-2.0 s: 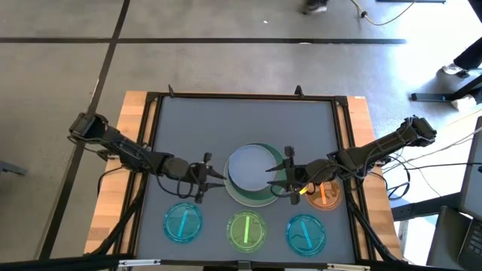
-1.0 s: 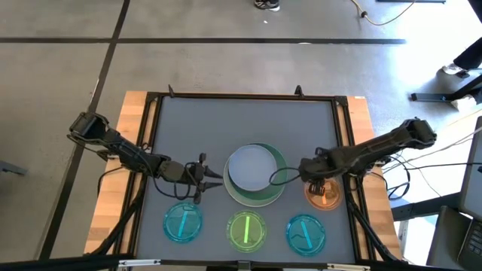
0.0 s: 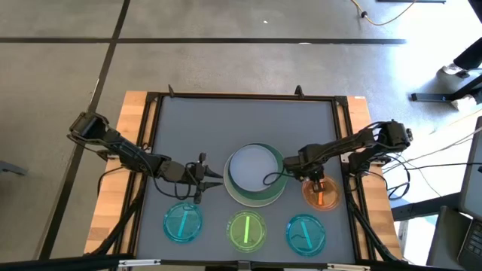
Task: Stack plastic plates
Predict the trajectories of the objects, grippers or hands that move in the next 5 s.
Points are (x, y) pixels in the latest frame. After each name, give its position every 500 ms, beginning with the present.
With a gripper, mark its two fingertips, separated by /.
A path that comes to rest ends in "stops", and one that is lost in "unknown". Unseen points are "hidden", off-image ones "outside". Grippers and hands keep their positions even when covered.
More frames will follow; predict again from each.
translucent orange plate: (321, 193) (320, 192) (305, 187) (271, 179) (253, 171) stops
translucent teal plate: (183, 223) (183, 223) (183, 223) (183, 223) (183, 223) (183, 223) (183, 223) (183, 223) (183, 223) (183, 225) (197, 223)
robot's left gripper: (223, 178)/(222, 184) (223, 178)/(222, 184) (223, 178)/(223, 184) (223, 178)/(223, 184) (223, 179)/(222, 185) (223, 179)/(222, 185) (219, 186)/(218, 192) (189, 197)/(190, 204) (181, 199)/(181, 205) (184, 205)/(183, 209) (193, 206)/(193, 206)
robot's right gripper: (316, 177)/(316, 176) (319, 175)/(319, 175) (311, 170)/(311, 170) (270, 160)/(270, 160) (261, 153)/(261, 153) (262, 156)/(262, 151) (262, 179)/(261, 170) (260, 198)/(258, 188) (261, 204)/(260, 193) (259, 202)/(259, 191) (259, 191)/(260, 181)

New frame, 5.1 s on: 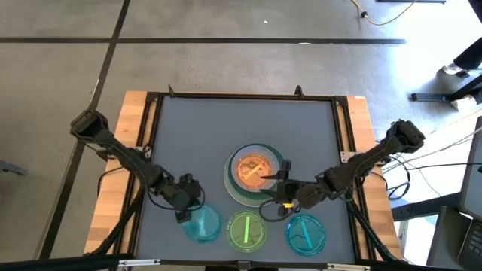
translucent teal plate: (201, 223) (237, 183) (244, 160) (249, 164) (251, 169) stops
robot's left gripper: (199, 204)/(199, 204) (227, 170)/(227, 170) (231, 144)/(231, 144) (238, 152)/(238, 153) (239, 159)/(240, 163) (235, 159)/(236, 164) (231, 191)/(230, 196) (233, 211)/(232, 216) (235, 213)/(236, 218) stops

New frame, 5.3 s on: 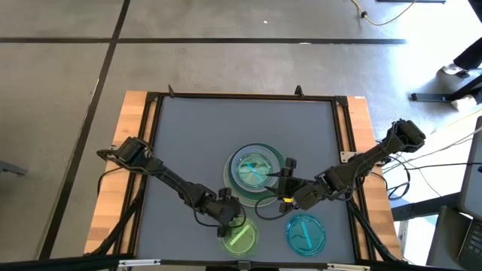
translucent green plate: (239, 236) (236, 233) (246, 199) (249, 176) (251, 174) (253, 172) stops
robot's left gripper: (237, 216)/(237, 216) (236, 213)/(236, 213) (238, 183)/(238, 183) (239, 162)/(239, 162) (242, 153)/(242, 153) (243, 153)/(244, 156) (239, 168)/(240, 173) (226, 197)/(226, 202) (222, 196)/(222, 201) stops
robot's right gripper: (265, 186)/(267, 176) (266, 186)/(267, 175) (266, 186)/(267, 175) (263, 178)/(266, 168) (262, 178)/(266, 168) (263, 178)/(266, 168) (263, 178)/(266, 168) (261, 187)/(263, 176) (278, 211)/(278, 201) (309, 221)/(311, 212) (309, 219)/(311, 211)

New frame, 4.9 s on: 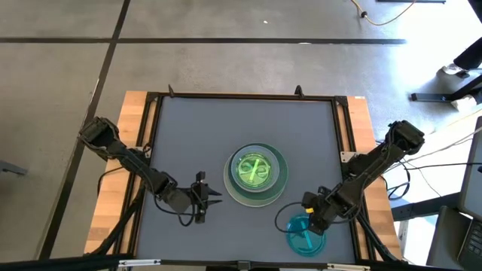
translucent teal plate: (306, 235) (306, 235) (304, 237) (285, 222) (265, 207) (261, 193) (257, 179) (254, 168) stops
robot's left gripper: (222, 196)/(222, 201) (222, 195)/(222, 200) (222, 195)/(222, 200) (222, 195)/(222, 200) (222, 195)/(222, 200) (222, 195)/(222, 200) (222, 195)/(222, 200) (222, 193)/(222, 198) (219, 180)/(219, 185) (211, 152)/(211, 157) (200, 143)/(200, 143)
robot's right gripper: (309, 219)/(312, 211) (307, 220)/(309, 214) (306, 217)/(306, 217) (295, 218)/(295, 218) (272, 190)/(272, 190) (264, 156)/(264, 156) (264, 155)/(264, 155) (263, 157)/(265, 152) (274, 150)/(276, 144) (283, 152)/(284, 146) (292, 151)/(292, 149)

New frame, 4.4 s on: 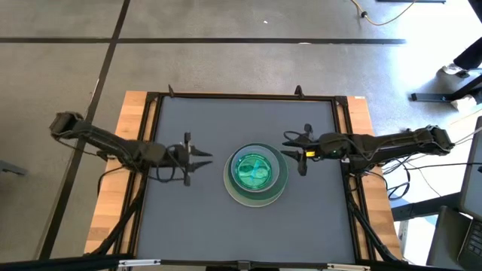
robot's left gripper: (213, 157)/(213, 162) (201, 143)/(202, 144) (196, 144)/(196, 144) (192, 142)/(192, 142) stops
robot's right gripper: (281, 151)/(282, 145) (290, 152)/(290, 148) (300, 150)/(300, 150) stops

